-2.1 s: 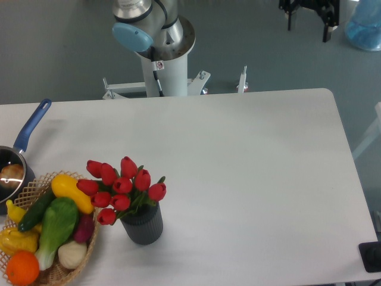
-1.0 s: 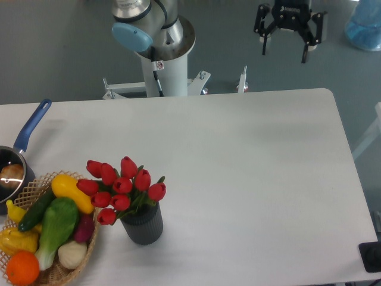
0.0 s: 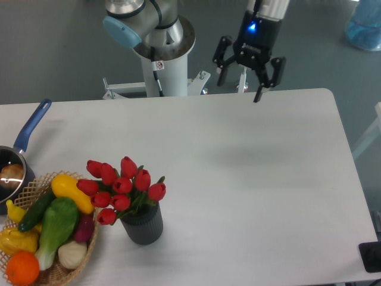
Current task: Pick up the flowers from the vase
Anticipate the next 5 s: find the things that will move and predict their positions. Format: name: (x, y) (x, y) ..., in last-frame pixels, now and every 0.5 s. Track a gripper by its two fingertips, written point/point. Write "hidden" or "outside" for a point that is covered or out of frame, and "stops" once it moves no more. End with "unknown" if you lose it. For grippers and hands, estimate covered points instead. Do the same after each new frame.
gripper: (253, 102)/(219, 87) (230, 117)/(198, 98) (210, 145)/(182, 122) (199, 166)/(173, 142) (182, 188)/(159, 162) (180, 192)/(154, 165) (174, 197)/(150, 170) (165, 205)/(142, 177) (158, 210)/(136, 181) (149, 211)/(129, 182) (145, 211)/(125, 181)

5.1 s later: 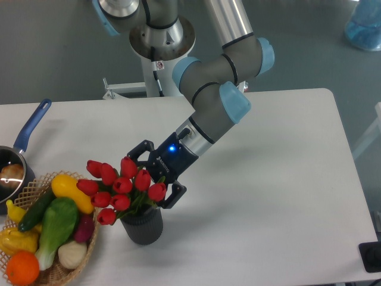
red tulip bouquet: (123, 192) (122, 192) (120, 192) (117, 191) (119, 189) (121, 187) (123, 177) (123, 168) (118, 151) (112, 135) (113, 124)
dark gray ribbed vase: (141, 218) (141, 218) (141, 218) (140, 217) (139, 217) (139, 217) (139, 216) (139, 215) (139, 214) (141, 212) (145, 210)
gripper: (145, 211)/(125, 181) (139, 212)/(120, 181) (134, 211)/(116, 182) (130, 208)/(119, 189) (131, 204)/(125, 194) (131, 203)/(126, 195) (137, 196)/(132, 188) (132, 189)/(127, 181) (126, 176)/(120, 168) (121, 159)/(114, 151) (116, 151)/(108, 143)

